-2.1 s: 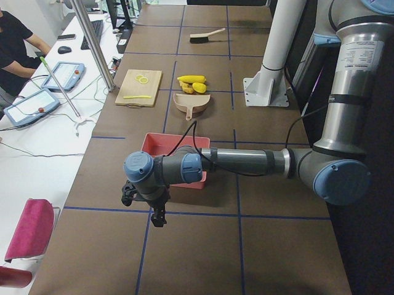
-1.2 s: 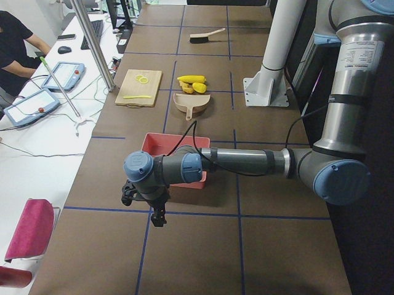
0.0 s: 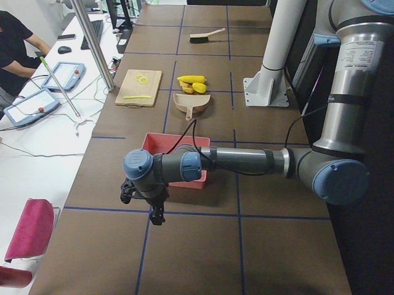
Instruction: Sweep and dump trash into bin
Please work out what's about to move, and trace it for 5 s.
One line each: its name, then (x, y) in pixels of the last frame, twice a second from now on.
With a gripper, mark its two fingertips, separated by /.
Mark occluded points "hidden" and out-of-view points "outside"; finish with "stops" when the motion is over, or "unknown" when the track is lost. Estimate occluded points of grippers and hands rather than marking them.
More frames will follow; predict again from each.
robot's left gripper: (163, 220)/(167, 198) (160, 215)/(165, 193) (152, 178)/(162, 159) (155, 142)/(169, 129) (159, 122)/(175, 113) (172, 114)/(187, 106) (171, 105)/(188, 100) (175, 101)/(192, 97) (174, 103)/(191, 99) (173, 105)/(190, 102) (172, 108)/(189, 106)
robot's right gripper: (196, 1)/outside (196, 1)/outside (195, 1)/outside outside (193, 2)/outside (195, 13)/(197, 10) (203, 24)/(204, 19) (209, 33)/(210, 28) (215, 36)/(215, 31) (216, 37)/(216, 32) (217, 35)/(217, 34)

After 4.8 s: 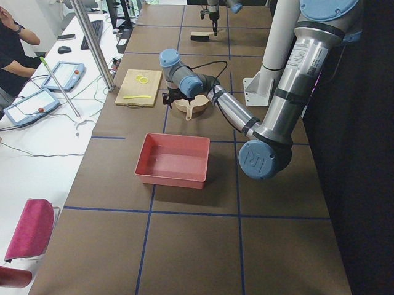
hand brush with black bristles: (203, 35) (201, 33) (200, 30) (198, 28) (197, 27) (197, 27) (196, 27) (196, 27) (195, 28) (194, 30) (192, 34)
robot's left gripper: (172, 107)/(189, 104) (171, 111)/(188, 109) (178, 107)/(194, 106) (179, 105)/(194, 104) (182, 109)/(197, 107) (182, 112)/(197, 111) (182, 115)/(197, 114) (186, 115)/(198, 114) (189, 118)/(194, 117) (186, 113)/(192, 112) (188, 114)/(194, 114)
robot's right gripper: (216, 36)/(217, 34) (216, 33)/(216, 32) (213, 31)/(214, 29) (212, 30)/(212, 28) (211, 29)/(211, 28) (211, 29)/(211, 27) (210, 28)/(211, 27) (210, 28)/(210, 27) (210, 28)/(210, 27) (208, 30)/(209, 29) (206, 35)/(206, 34)

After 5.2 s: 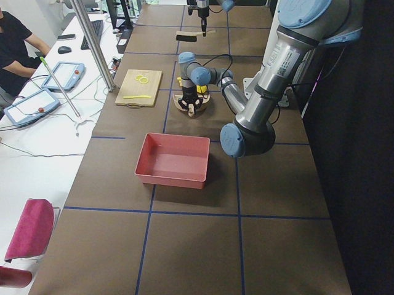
hand brush with black bristles: (191, 36) (194, 46) (198, 57) (200, 65) hidden hidden hidden hidden hidden (204, 84) (202, 75)
yellow corn cob: (192, 79) (192, 79) (192, 79) (191, 80) (187, 85) (184, 90) (184, 92) (184, 91) (183, 90) stops
yellow lemon-shaped toy: (199, 87) (199, 87) (199, 88) (200, 89) (201, 91) (201, 94) stops
tan ginger root: (186, 87) (186, 87) (186, 87) (186, 88) (185, 92) (184, 95) (183, 97) (183, 97) (182, 96) stops
robot's right gripper: (206, 39)/(206, 37) (210, 49)/(210, 47) (212, 56)/(212, 53) (213, 65)/(213, 62) (215, 73)/(214, 70) (213, 84)/(213, 81) (215, 88)/(214, 85) (216, 88)/(215, 86) (216, 87)/(216, 84) (215, 85)/(214, 82) (213, 80)/(213, 78)

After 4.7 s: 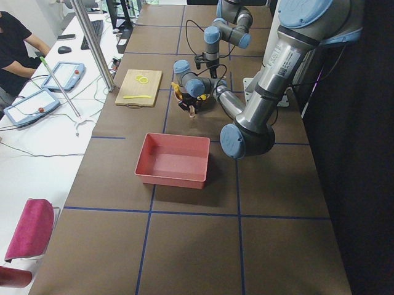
beige dustpan: (192, 96) (190, 94) (186, 89) (183, 82) (179, 74) (168, 91) (155, 112) (148, 129) (150, 142) (151, 154) (155, 160)
hand brush with black bristles: (204, 84) (200, 70) (193, 57) (186, 44) (180, 35) (180, 29) (181, 24) (183, 21) (187, 23) (192, 25) (193, 26)
yellow corn cob: (182, 89) (181, 89) (176, 83) (171, 77) (165, 70) (153, 83) (140, 99) (134, 114) (137, 128) (141, 141) (149, 148)
yellow lemon-shaped toy: (199, 95) (197, 94) hidden hidden hidden hidden hidden (162, 124) (164, 137) (166, 149) (171, 154)
tan ginger root: (182, 95) (180, 94) (176, 88) (172, 83) (166, 76) (156, 92) (145, 112) (138, 129) (140, 142) (142, 154) hidden
robot's left gripper: (191, 114)/(196, 113) (189, 113)/(194, 112) (189, 111)/(194, 110) (184, 103)/(189, 101) (181, 97)/(187, 95) (178, 105)/(184, 103) (173, 126)/(179, 122) (175, 146)/(181, 140) (178, 169)/(184, 164) (178, 178)/(184, 173) (181, 179)/(188, 176)
robot's right gripper: (215, 84)/(214, 82) (212, 74)/(212, 71) (208, 61)/(207, 58) (203, 47)/(203, 45) (197, 38)/(197, 35) (195, 27)/(194, 25) (196, 23)/(195, 21) (197, 22)/(197, 20) (203, 23)/(203, 21) (208, 25)/(208, 23) (209, 26)/(209, 24)

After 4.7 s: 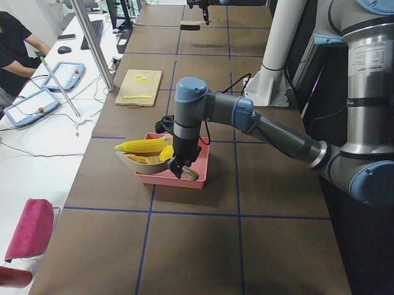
beige dustpan: (152, 159) (157, 162) (162, 165) (163, 163) (160, 158) (159, 147) (159, 130) (160, 114) (163, 103) (171, 97) (180, 94)
hand brush with black bristles: (193, 25) (194, 26) (194, 26) (195, 27) (196, 28) (198, 30) (200, 32) (201, 34) stops
yellow corn cob: (142, 146) (153, 148) (165, 151) (171, 151) stops
yellow lemon-shaped toy: (166, 154) (174, 155) (183, 156) (187, 157) stops
tan ginger root: (142, 159) hidden hidden hidden (168, 167) stops
robot's left gripper: (179, 177)/(186, 173) (182, 181)/(189, 179) (185, 176)/(193, 175) (186, 174)/(194, 173) (181, 169)/(189, 168) (176, 153)/(184, 153) (176, 134)/(183, 133) (174, 124)/(181, 123) (175, 121)/(182, 120) (179, 113)/(186, 112) (181, 112)/(187, 112)
robot's right gripper: (209, 25)/(209, 24) (209, 26)/(209, 24) (209, 26)/(209, 24) (209, 26)/(209, 24) (211, 28)/(211, 26) (213, 29)/(213, 27) (215, 30)/(215, 29) (217, 34)/(217, 32) (216, 35)/(216, 32) (213, 34)/(213, 28) (200, 22)/(201, 17)

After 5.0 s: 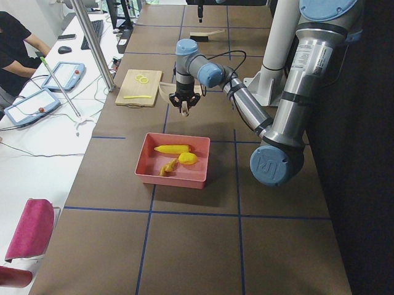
beige dustpan: (180, 94) (185, 96) (190, 97) (193, 99) (195, 99) (197, 100) stops
robot's left gripper: (181, 112)/(187, 112) (185, 110)/(191, 110) (187, 113)/(193, 113) (190, 115)/(195, 115) (193, 114)/(198, 114) (193, 114)/(199, 114) (192, 113)/(201, 113) (186, 111)/(202, 111) (179, 101)/(196, 101) (161, 126)/(180, 121) (157, 175)/(171, 160)
robot's right gripper: (201, 23)/(202, 18) (195, 15)/(196, 11) (195, 15)/(196, 11) (195, 15)/(196, 11) (195, 15)/(196, 11) (195, 15)/(196, 11) (195, 15)/(196, 11) (195, 15)/(196, 11) stops

